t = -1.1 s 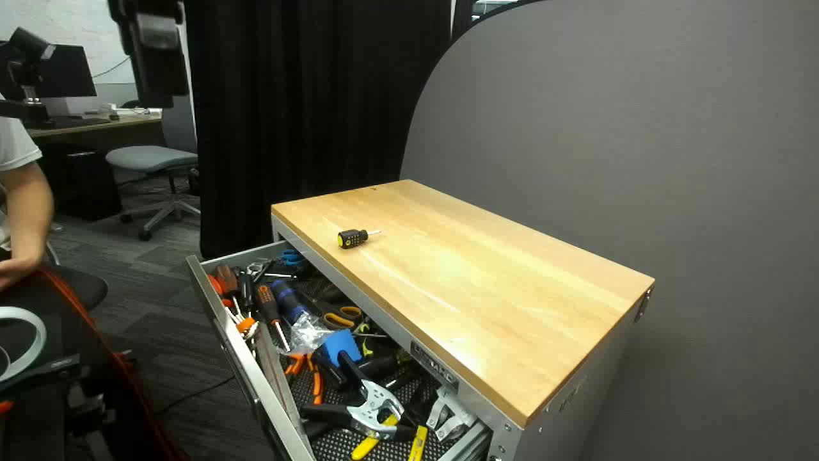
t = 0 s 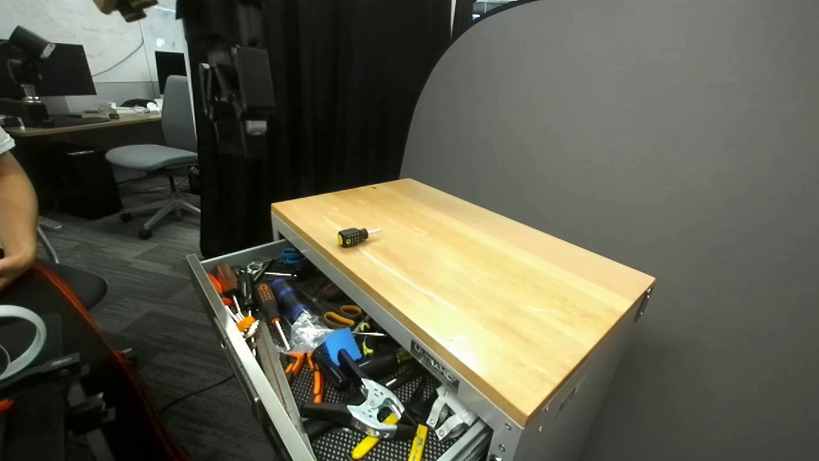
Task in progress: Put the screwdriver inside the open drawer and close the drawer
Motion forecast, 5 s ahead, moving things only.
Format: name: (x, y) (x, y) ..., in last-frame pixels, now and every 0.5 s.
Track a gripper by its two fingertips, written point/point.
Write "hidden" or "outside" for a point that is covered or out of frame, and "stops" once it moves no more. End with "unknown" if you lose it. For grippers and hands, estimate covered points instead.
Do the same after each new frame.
stubby black and yellow screwdriver: (356, 237) (356, 237) (356, 237) (356, 237) (356, 237) (357, 239) (344, 247) (295, 276) (280, 330) stops
gripper: (258, 159)/(232, 156) (308, 187)/(283, 179) (332, 218)/(309, 205) (342, 226)/(323, 211) (357, 235)/(342, 226) (358, 246)/(352, 241) (344, 255)/(338, 250) (292, 282)/(287, 277) (285, 288)/(274, 276) (263, 335)/(251, 314) (205, 391)/(202, 366)

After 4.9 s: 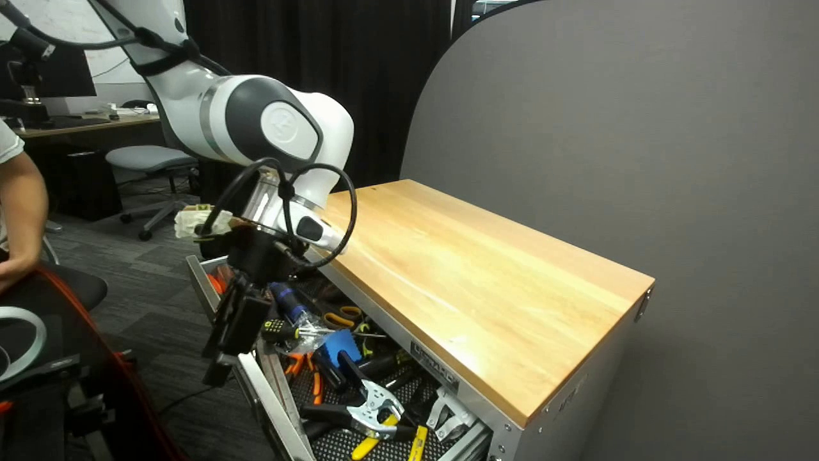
stubby black and yellow screwdriver: (280, 330) (280, 330) (288, 327) (305, 320) (331, 309) (341, 303) (344, 302) hidden hidden hidden hidden
metal tool drawer: (322, 361) (322, 361) (329, 360) (344, 358) (362, 354) (370, 351) (373, 349) (377, 345) stops
gripper: (215, 384)/(211, 358) (179, 408)/(178, 399) (206, 385)/(206, 383) (236, 356)/(236, 355) (278, 330)/(277, 329) (290, 317)/(289, 316) (292, 308)/(291, 307) (306, 302)/(304, 301) (311, 298)/(309, 297) (328, 274)/(309, 268) (334, 196)/(297, 193)

